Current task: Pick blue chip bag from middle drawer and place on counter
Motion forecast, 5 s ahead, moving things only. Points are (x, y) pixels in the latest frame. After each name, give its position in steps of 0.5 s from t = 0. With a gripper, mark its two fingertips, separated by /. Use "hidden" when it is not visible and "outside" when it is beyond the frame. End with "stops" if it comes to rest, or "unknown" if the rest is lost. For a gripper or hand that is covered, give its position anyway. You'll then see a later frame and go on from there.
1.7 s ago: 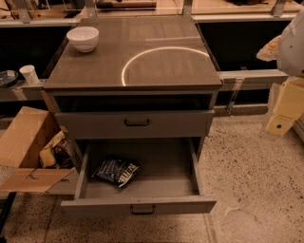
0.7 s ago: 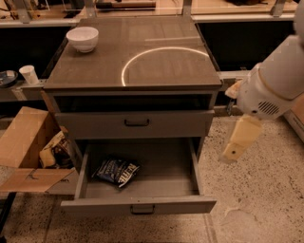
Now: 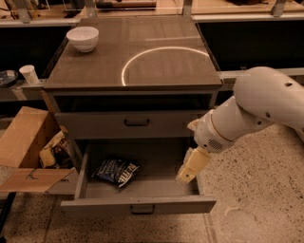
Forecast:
robot gripper with yellow fingers: (181, 181)/(188, 126) (172, 183)/(181, 131) (163, 185)/(173, 135) (150, 190)/(161, 146) (138, 195)/(150, 155) (135, 195)/(146, 156) (132, 196)/(143, 157) (125, 195)/(136, 157) (120, 194)/(131, 157) (115, 192)/(128, 157) (113, 189)/(126, 156)

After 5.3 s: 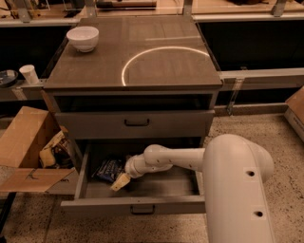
blue chip bag: (116, 172) (115, 171) (114, 177) (122, 176) (131, 176) (133, 175) (134, 171) (136, 149) (136, 127) (136, 122) (134, 97)
robot gripper with yellow fingers: (113, 189)/(126, 157) (114, 185)/(125, 162) (119, 180)/(125, 169) (127, 181)/(133, 171) (137, 181)/(143, 171) (140, 181)/(146, 171) (142, 178)/(147, 168) (144, 156)/(150, 146) (145, 134)/(151, 124) (145, 130)/(151, 120) (144, 106)/(151, 94)

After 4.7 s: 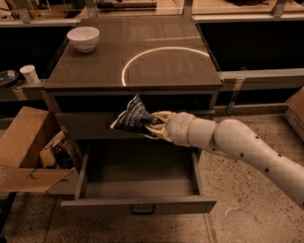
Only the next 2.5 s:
blue chip bag: (136, 118) (133, 86) (129, 51) (122, 37) (119, 36) (117, 41)
robot gripper with yellow fingers: (145, 126)/(151, 115) (144, 95)/(150, 83) (140, 62)/(146, 48) (130, 44)/(138, 31) (125, 40)/(133, 28) (121, 43)/(129, 31)

